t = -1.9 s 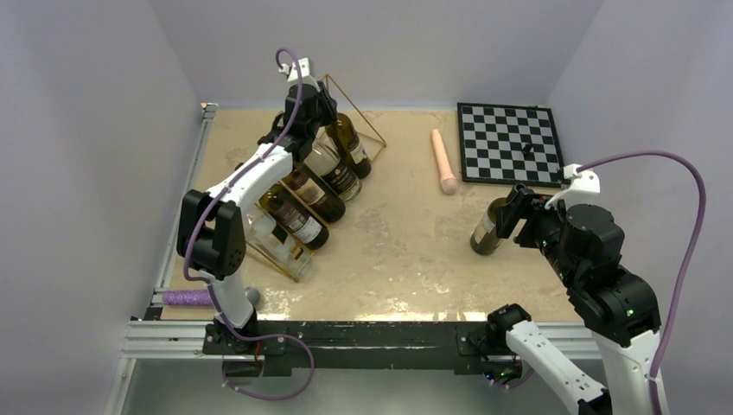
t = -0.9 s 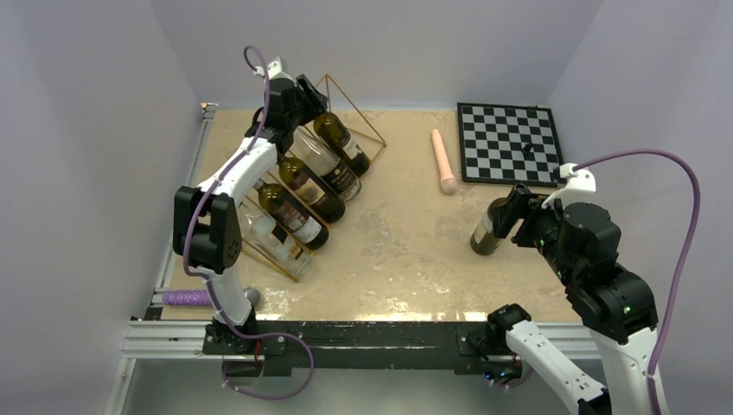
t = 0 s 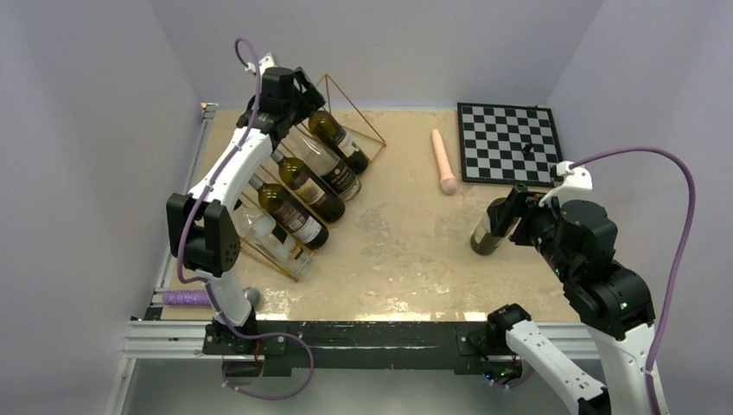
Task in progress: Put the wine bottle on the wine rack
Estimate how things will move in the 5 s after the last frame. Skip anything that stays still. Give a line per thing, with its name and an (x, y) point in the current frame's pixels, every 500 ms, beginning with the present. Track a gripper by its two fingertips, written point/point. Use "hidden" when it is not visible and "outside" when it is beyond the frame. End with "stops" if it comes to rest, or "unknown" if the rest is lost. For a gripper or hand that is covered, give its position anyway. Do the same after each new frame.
green wine bottle with pale label: (493, 227) (493, 227) (495, 226) (495, 226) (462, 228) (434, 231) (425, 233) stops
robot's left gripper: (296, 113)/(320, 96) (312, 84)/(342, 79) (347, 104)/(372, 110) (347, 114)/(372, 119) (365, 123)/(385, 138) (375, 155)/(390, 173) (378, 151)/(392, 169) (391, 161)/(402, 182) (428, 189)/(435, 215) (438, 204)/(446, 226) (438, 199)/(443, 208)
robot's right gripper: (489, 204)/(519, 208) (498, 200)/(530, 205) (507, 188)/(534, 195) (507, 195)/(518, 198) (479, 200)/(490, 200) (436, 205)/(445, 201) (425, 209)/(438, 201) (438, 193)/(470, 180) (465, 195)/(498, 184) (469, 198)/(503, 188) (472, 199)/(506, 189)

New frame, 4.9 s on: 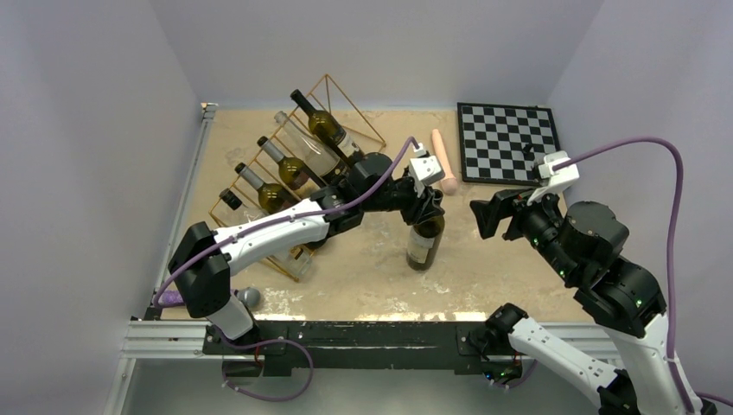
green wine bottle with pale label: (425, 238) (414, 205) (392, 149) (368, 129) (363, 121) (362, 121) (359, 122) (355, 122) stops
robot's left gripper: (438, 200)/(443, 209) (431, 165)/(438, 174) (388, 103)/(398, 106) (352, 89)/(361, 88) (339, 81)/(348, 79) (341, 84)/(349, 82) (338, 86)/(347, 83) (327, 83)/(345, 77) (320, 92)/(343, 80) (321, 102)/(343, 87) (329, 100)/(350, 87)
robot's right gripper: (471, 198)/(506, 188) (476, 202)/(510, 192) (474, 203)/(508, 193) (465, 203)/(498, 193) (458, 202)/(490, 192) (456, 202)/(488, 192) (455, 202)/(488, 192) (454, 202)/(486, 191) stops

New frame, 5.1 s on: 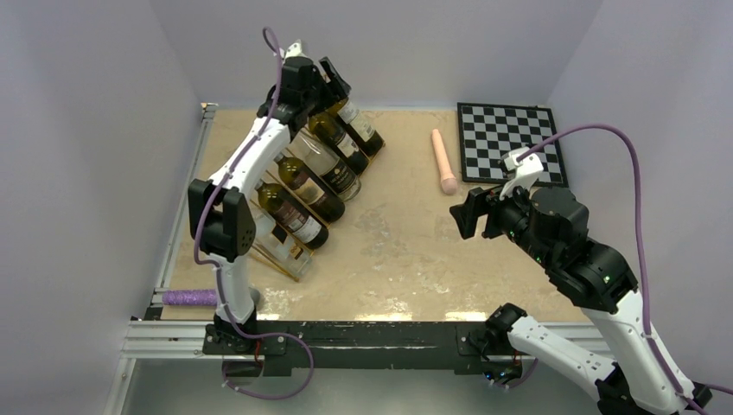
robot's left gripper: (325, 99)/(347, 86) (289, 73)/(304, 68) (289, 90)/(298, 88) (281, 94)/(304, 88) (267, 70)/(298, 63) (300, 69)/(309, 66) (310, 72)/(318, 70) (304, 79)/(325, 73) (265, 40)/(299, 32) (229, 128)/(266, 119) (203, 205)/(243, 199)
robot's right gripper: (451, 205)/(482, 195) (450, 205)/(482, 195) (449, 205)/(480, 195) (448, 205)/(480, 195) (448, 205)/(480, 197) (454, 209)/(485, 201) (459, 214)/(491, 206) (460, 214)/(491, 206) (457, 214)/(493, 206) (474, 212)/(513, 208) (512, 211)/(555, 215)

